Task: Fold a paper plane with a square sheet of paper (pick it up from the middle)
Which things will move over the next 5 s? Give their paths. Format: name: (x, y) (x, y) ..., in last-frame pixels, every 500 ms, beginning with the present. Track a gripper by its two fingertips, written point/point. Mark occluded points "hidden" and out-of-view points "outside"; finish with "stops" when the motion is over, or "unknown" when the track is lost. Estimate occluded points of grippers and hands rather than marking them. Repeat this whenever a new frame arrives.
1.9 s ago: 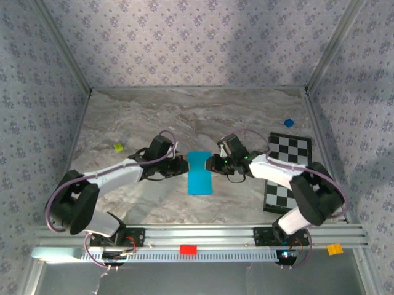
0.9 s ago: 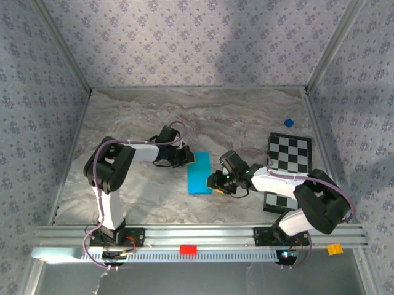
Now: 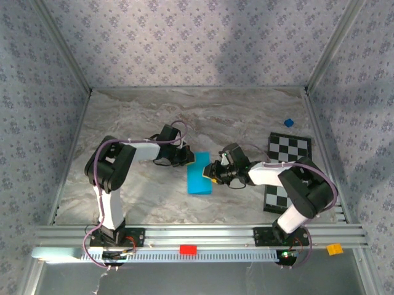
robot's left gripper: (194, 162)/(195, 162) (190, 155)/(195, 153) (183, 165)/(188, 165) (185, 171)/(190, 173) (196, 183)/(205, 192) (200, 182)/(209, 193) (202, 185)/(204, 187) (203, 185)/(203, 185) (200, 183)/(200, 183) (201, 180)/(202, 180) (201, 179)/(201, 180)
robot's right gripper: (203, 175)/(207, 177) (205, 176)/(205, 176) (204, 173)/(204, 173) (204, 172)/(205, 173) (204, 172)/(205, 172) (204, 172)/(205, 172) (204, 172)/(205, 172) (206, 171)/(208, 173) (213, 167)/(218, 171) (214, 171)/(218, 173) (208, 175)/(209, 176)

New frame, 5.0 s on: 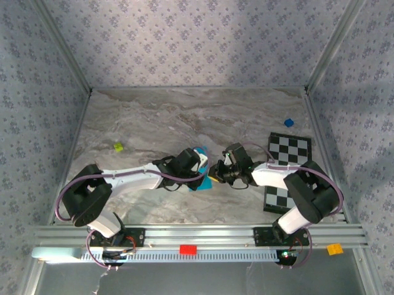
robot's left gripper: (201, 179)/(201, 180) (200, 179)/(201, 179) (201, 177)/(201, 177) (197, 177)/(197, 177) (195, 173)/(195, 173) (192, 173)/(192, 173) stops

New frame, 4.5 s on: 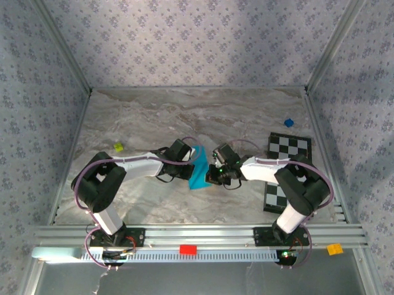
robot's right gripper: (207, 181)/(207, 181) (207, 181)/(207, 181) (207, 180)/(207, 181) (199, 169)/(199, 169) (196, 170)/(197, 170) (200, 169)/(200, 169) (203, 166)/(203, 166) (206, 163)/(206, 163) (212, 159)/(212, 159) (201, 165)/(201, 166) (201, 169)/(201, 169)

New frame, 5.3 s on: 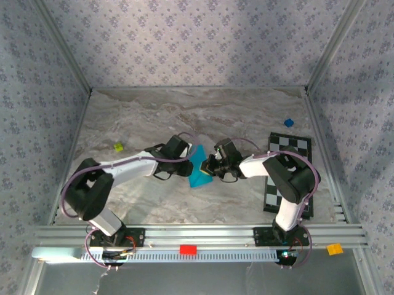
robot's left gripper: (185, 169)/(190, 170) (199, 172)/(199, 172) (201, 179)/(201, 179) (199, 183)/(199, 183) (198, 184)/(199, 184) (198, 180)/(199, 180) (196, 184)/(196, 184) (194, 187)/(195, 187) (192, 188)/(192, 188) (198, 177)/(198, 177) (196, 180)/(196, 180)

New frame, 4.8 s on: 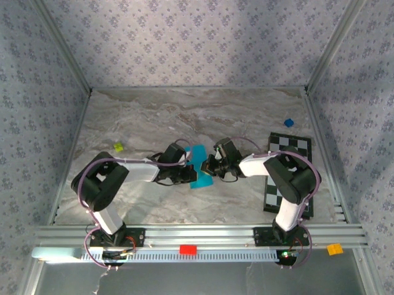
robot's left gripper: (196, 180)/(196, 180) (196, 180)/(196, 180) (196, 180)/(196, 180) (194, 182)/(194, 182) (198, 177)/(198, 177) (196, 181)/(197, 181) (192, 182)/(196, 182) (193, 178)/(194, 177) (190, 188)/(190, 188) (191, 189)/(191, 189) (196, 179)/(196, 179)
robot's right gripper: (202, 169)/(202, 169) (198, 172)/(198, 172) (209, 162)/(209, 162) (201, 167)/(201, 167) (202, 169)/(202, 169) (202, 169)/(202, 169) (202, 169)/(202, 169) (203, 165)/(205, 166) (200, 172)/(201, 173) stops

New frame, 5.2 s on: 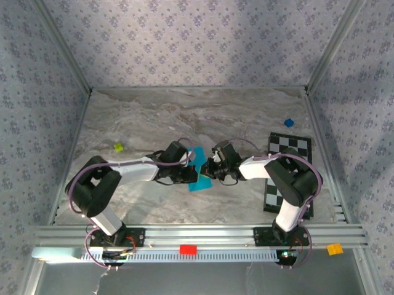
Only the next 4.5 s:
robot's left gripper: (197, 180)/(197, 180) (195, 186)/(195, 186) (195, 186)/(195, 186) (197, 169)/(200, 169) (193, 176)/(193, 176) (194, 178)/(194, 178) (194, 178)/(194, 178) (195, 178)/(195, 178) (195, 178)/(195, 178) (181, 166)/(183, 165)
robot's right gripper: (201, 172)/(201, 172) (201, 169)/(202, 170) (207, 164)/(208, 164) (210, 158)/(215, 161) (208, 179)/(214, 182) (207, 185)/(213, 188) (201, 176)/(206, 179) (202, 169)/(206, 173) (203, 170)/(204, 171) (209, 166)/(209, 166)

